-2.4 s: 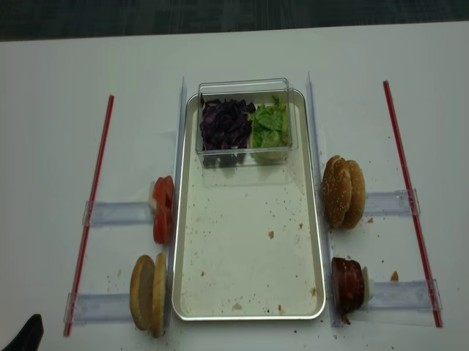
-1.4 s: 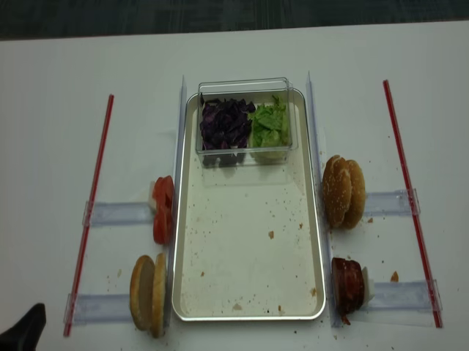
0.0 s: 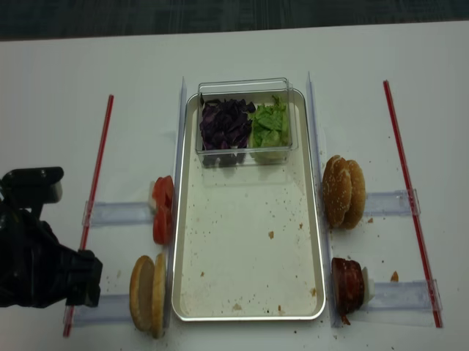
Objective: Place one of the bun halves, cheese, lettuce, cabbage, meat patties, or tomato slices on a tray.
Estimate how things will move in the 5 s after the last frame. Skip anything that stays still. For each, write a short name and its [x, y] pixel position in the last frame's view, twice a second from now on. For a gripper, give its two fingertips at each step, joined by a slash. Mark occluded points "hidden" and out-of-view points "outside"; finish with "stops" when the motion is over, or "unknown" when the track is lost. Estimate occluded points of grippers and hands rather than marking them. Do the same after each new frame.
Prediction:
black robot gripper: [96, 305]/[90, 304] [97, 290]/[91, 289] [107, 267]/[100, 266] [141, 284]/[133, 281] [175, 306]/[153, 301] [188, 312]/[154, 305] [188, 308]/[153, 301] [184, 303]/[150, 298] [177, 298]/[150, 295] [168, 296]/[151, 294] [163, 294]/[151, 293]

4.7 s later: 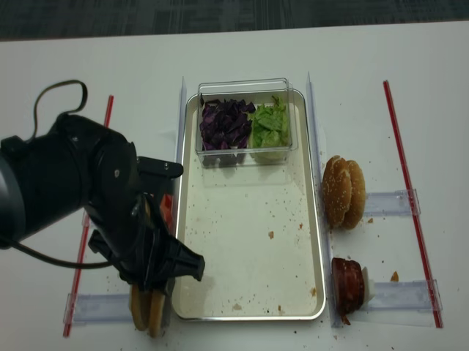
plain bottom bun half: [158, 296] [155, 298] [165, 275] [173, 255] [201, 245] [230, 240] [241, 227] [243, 240] [246, 231] [244, 235] [241, 230]
black robot gripper: [165, 295]/[152, 293] [162, 294]/[150, 293] [170, 267]/[158, 264] [176, 248]/[163, 245] [202, 240]/[190, 238] [228, 236]/[217, 235] [238, 221]/[227, 223] [239, 233]/[229, 233] [242, 223]/[232, 225] [238, 227]/[228, 228] [235, 223]/[225, 224]

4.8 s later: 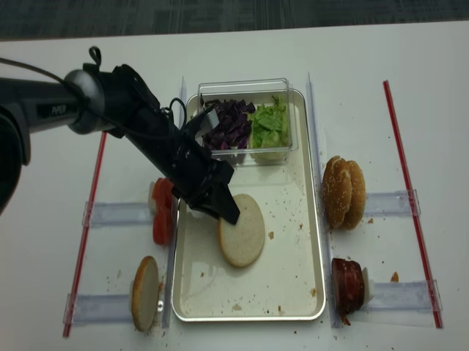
black robot gripper: [235, 223]/[225, 224] [235, 223]/[224, 224] [240, 221]/[221, 221] [244, 220]/[218, 219] [243, 213]/[217, 209] [232, 191]/[201, 177] [207, 147]/[171, 123] [167, 124]/[128, 103] [129, 113]/[88, 101] [121, 110]/[80, 101] [107, 142]/[71, 139]

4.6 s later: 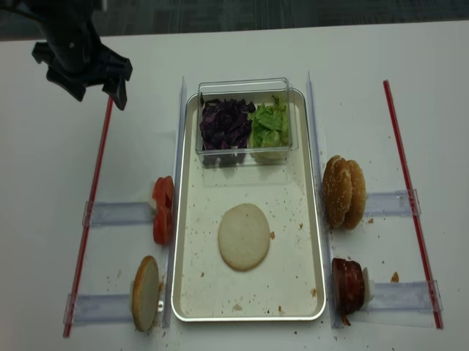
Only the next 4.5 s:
black robot gripper: [122, 110]/[80, 101] [104, 151]/[69, 149] [86, 191]/[57, 196] [68, 232]/[46, 244] [57, 266]/[30, 276] [46, 299]/[14, 307] [37, 325]/[0, 332] [40, 317]/[0, 324] stops

